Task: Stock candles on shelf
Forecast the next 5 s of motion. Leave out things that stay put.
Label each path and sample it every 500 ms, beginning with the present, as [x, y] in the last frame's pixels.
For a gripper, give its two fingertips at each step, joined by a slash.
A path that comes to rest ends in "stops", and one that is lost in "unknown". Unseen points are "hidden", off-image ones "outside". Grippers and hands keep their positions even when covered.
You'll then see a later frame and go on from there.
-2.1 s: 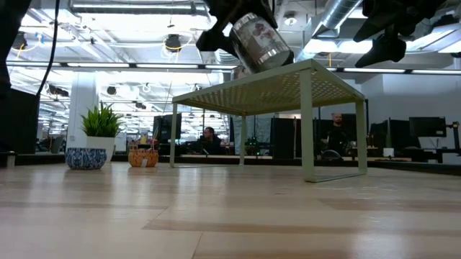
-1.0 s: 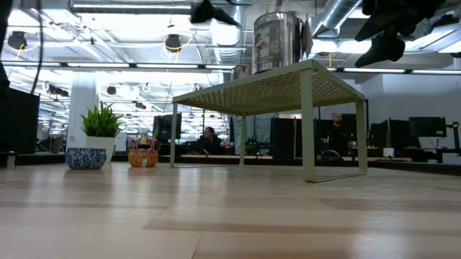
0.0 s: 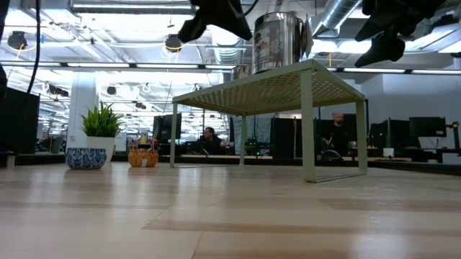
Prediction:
large silver candle jar: [277, 44] [309, 49] [318, 51] [318, 51] [318, 52] [316, 54] [315, 56] [313, 58] [313, 58] [315, 58] [321, 62]
robot's left gripper: [251, 40]/[252, 40] [290, 49]/[290, 49] [258, 15]/[258, 15] outside outside outside outside outside outside stops
robot's right gripper: [357, 41]/[356, 64] [357, 41]/[356, 64] [362, 14]/[355, 38] outside [296, 1]/[296, 1] [320, 37]/[320, 37] [327, 56]/[327, 56] outside [261, 15]/[261, 15] [284, 33]/[284, 33] [304, 43]/[304, 43]

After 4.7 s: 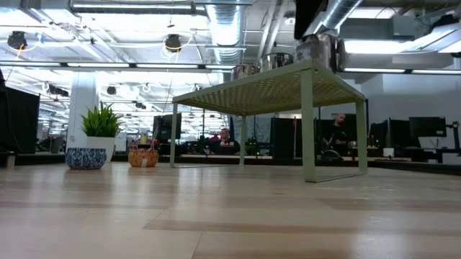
large silver candle jar: [316, 59] [324, 63] stops
robot's left gripper: outside outside outside outside outside outside [257, 24]/[257, 24] [258, 71]/[258, 71] [263, 72]/[263, 72] [250, 53]/[250, 53] [267, 46]/[267, 46]
robot's right gripper: [296, 39]/[296, 39] [309, 46]/[309, 46] [309, 46]/[309, 46] [308, 48]/[308, 48] [307, 52]/[307, 52] outside outside outside stops

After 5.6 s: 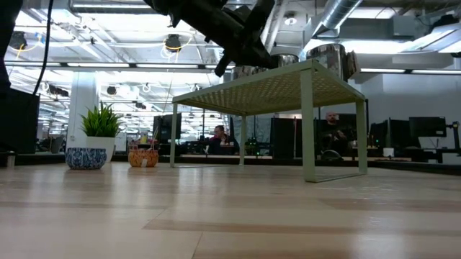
robot's left gripper: [275, 66]/[275, 66] [272, 66]/[272, 65] [230, 62]/[230, 62] [230, 77]/[230, 77] [236, 81]/[236, 81] [229, 82]/[229, 82] [155, 58]/[158, 53] [115, 108]/[126, 99] [138, 129]/[148, 125] [144, 139]/[154, 137] [145, 143]/[156, 143]

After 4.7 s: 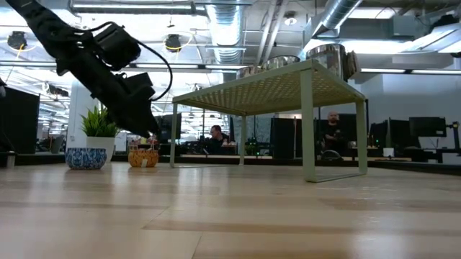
orange pumpkin candle: [143, 158] [143, 158] [139, 158] [133, 154] [131, 145] [153, 96] [179, 56] [227, 56] [265, 56] [290, 58] [298, 60]
robot's left gripper: [149, 136]/[160, 133] [151, 143]/[162, 141] [148, 160]/[158, 160] [144, 167]/[153, 169] [143, 151]/[153, 150] [158, 96]/[169, 89] [191, 60]/[201, 47] [241, 62]/[253, 46] [277, 70]/[291, 52] [307, 68]/[325, 47] [311, 73]/[329, 53]

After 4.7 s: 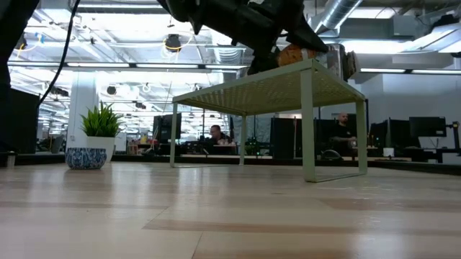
orange pumpkin candle: [297, 59] [299, 61] [299, 65] [300, 68] [300, 68] [300, 68] [303, 68] [303, 68] [304, 69] [306, 71] hidden
robot's left gripper: [309, 71]/[327, 51] [311, 76]/[330, 55] [309, 77]/[327, 57] [307, 73]/[326, 52] [256, 22]/[261, 10] [279, 70]/[280, 70] [285, 69]/[285, 69] [273, 44]/[273, 44] [293, 62]/[293, 62] [300, 64]/[300, 64] outside

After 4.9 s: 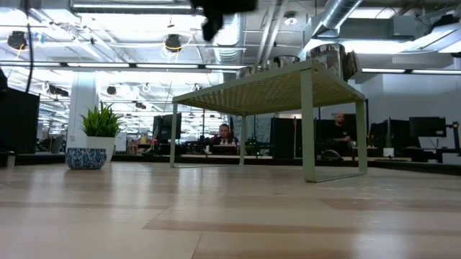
grey patterned candle jar: hidden hidden hidden hidden hidden hidden hidden hidden [277, 4] [240, 21] [232, 38]
robot's left gripper: [256, 7]/[256, 2] outside outside outside outside outside outside outside outside outside outside
robot's right gripper: outside outside outside outside outside outside outside outside/[455, 146] outside/[296, 9] [210, 13]/[227, 31] [212, 44]/[236, 55]

